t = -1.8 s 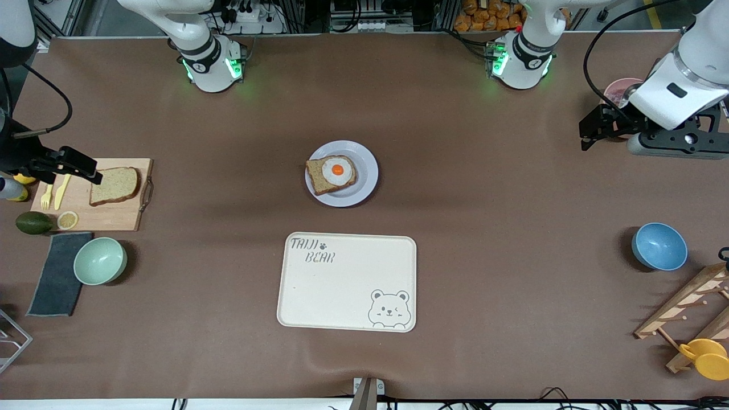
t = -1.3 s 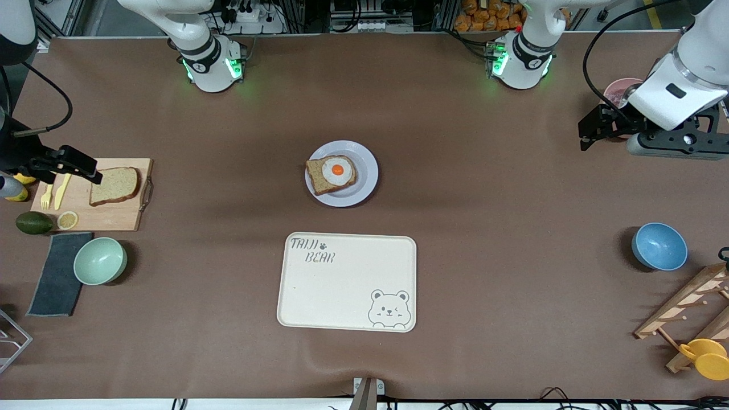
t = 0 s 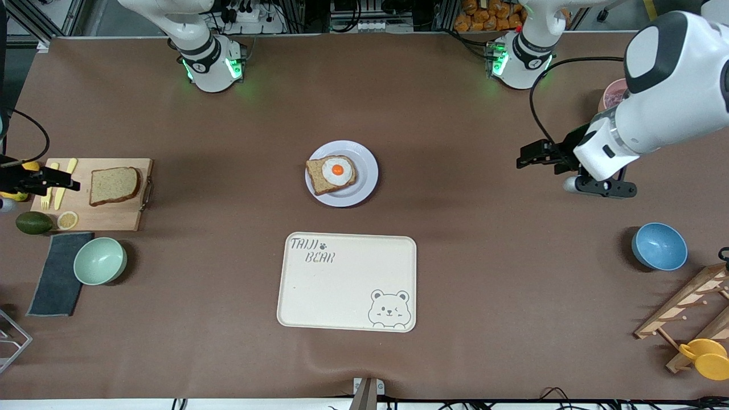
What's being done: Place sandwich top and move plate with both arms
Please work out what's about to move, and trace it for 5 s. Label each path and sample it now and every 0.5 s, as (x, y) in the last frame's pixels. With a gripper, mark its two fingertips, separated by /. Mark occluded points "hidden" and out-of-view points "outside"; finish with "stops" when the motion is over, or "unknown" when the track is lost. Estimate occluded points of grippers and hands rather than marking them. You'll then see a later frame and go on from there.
plain bread slice: (114, 186) (114, 186) (114, 186) (114, 186) (114, 186) (116, 187) (118, 190) (129, 193) (152, 203) (214, 210) (271, 205)
robot's left gripper: (519, 165)/(553, 170) (501, 167)/(534, 172) (482, 171)/(513, 176) (473, 174)/(503, 179) (464, 176)/(493, 181) (459, 177)/(489, 182) (458, 177)/(488, 182) (458, 178)/(487, 183) (458, 179)/(487, 183) (451, 181)/(477, 183) (444, 186)/(467, 187)
robot's right gripper: (47, 192)/(78, 187) (53, 198)/(77, 190) (64, 205)/(84, 195) (73, 201)/(90, 193) (91, 198)/(104, 191) (96, 197)/(103, 193) (98, 202)/(99, 201) (106, 202)/(107, 201) (127, 214)/(128, 214) (184, 220)/(186, 220) (242, 216)/(244, 216)

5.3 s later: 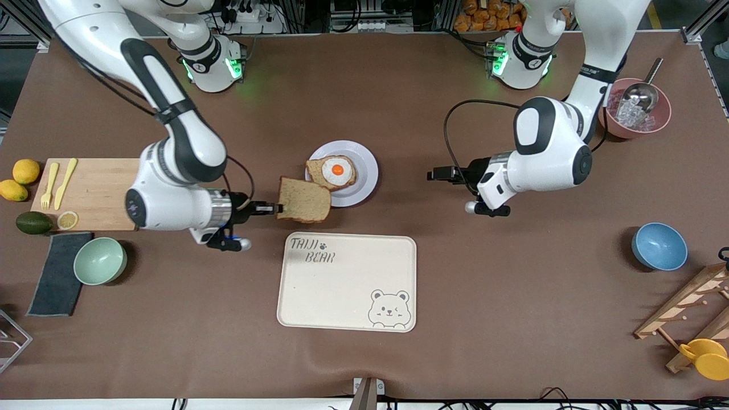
plain bread slice: (304, 200) (324, 183) (336, 166) (339, 167) (339, 169) (339, 169) (339, 169) (339, 169) (339, 169) (338, 170) (336, 177)
robot's left gripper: (428, 178)/(452, 181) (404, 175)/(426, 182) (385, 181)/(407, 187) (364, 173)/(386, 178) (363, 183)/(383, 186) (366, 183)/(383, 187) (364, 178)/(381, 183) (361, 173)/(377, 178) (361, 172)/(374, 176) (363, 173)/(366, 174) (359, 170)/(360, 171)
robot's right gripper: (279, 208)/(280, 208) (302, 184)/(304, 184) (316, 170)/(318, 170) (309, 170)/(324, 170) (278, 181)/(303, 184) (212, 203)/(238, 210) (140, 218)/(168, 223) (73, 209)/(110, 206) (26, 176)/(72, 171) (32, 158)/(78, 151) (18, 157)/(67, 151)

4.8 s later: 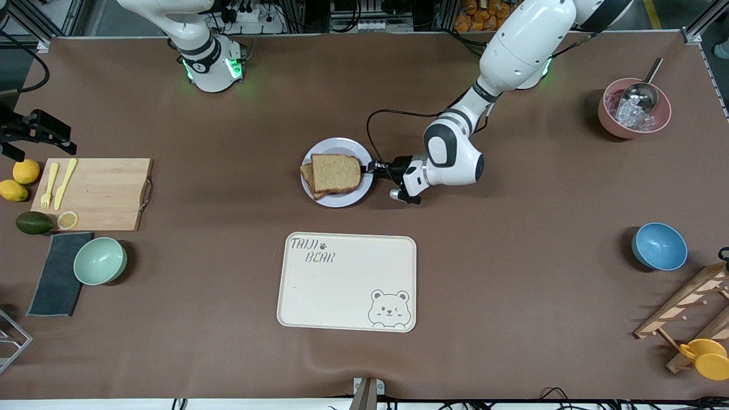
plain bread slice: (336, 173) (335, 183) (330, 194) (338, 222) (353, 259) (353, 271) (352, 279) stops
round white plate: (337, 172) (336, 178) (327, 188) (335, 215) (348, 252) (349, 264) (349, 272) stops
bread slice with fried egg: (326, 178) (325, 185) (316, 194) (322, 223) (336, 261) (337, 272) (337, 280) stops
robot's left gripper: (360, 170)/(362, 171) (359, 174)/(360, 175) (353, 182)/(354, 182) (357, 205)/(358, 205) (373, 240)/(374, 240) (374, 259)/(375, 259) (371, 259)/(374, 259) (375, 266)/(387, 265) (396, 279)/(414, 278) (437, 295)/(458, 295) (478, 303)/(504, 306)
robot's right gripper: (25, 158)/(73, 151) (15, 152)/(64, 149) (17, 150)/(65, 148) (18, 144)/(66, 142) (3, 134)/(54, 134) (11, 142)/(61, 141) (10, 144)/(60, 144) (8, 145)/(58, 144) (5, 145)/(55, 144) (1, 144)/(51, 144) outside/(48, 148)

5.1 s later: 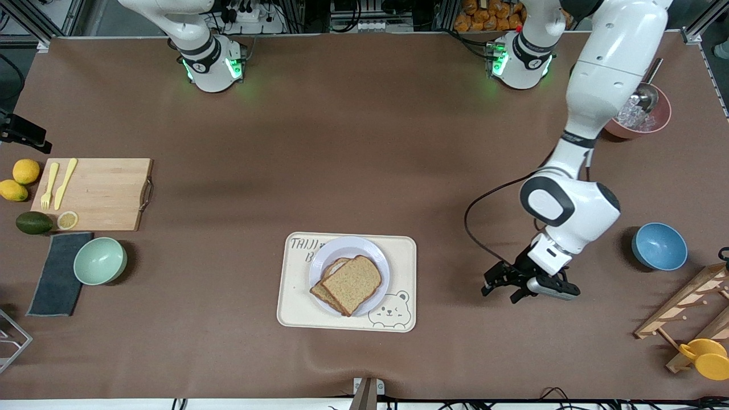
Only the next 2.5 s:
robot's left gripper: (484, 296)/(511, 302) (518, 256)/(548, 265) (562, 216)/(601, 221) (587, 187)/(629, 186) (574, 155)/(619, 160) (583, 141)/(631, 146)

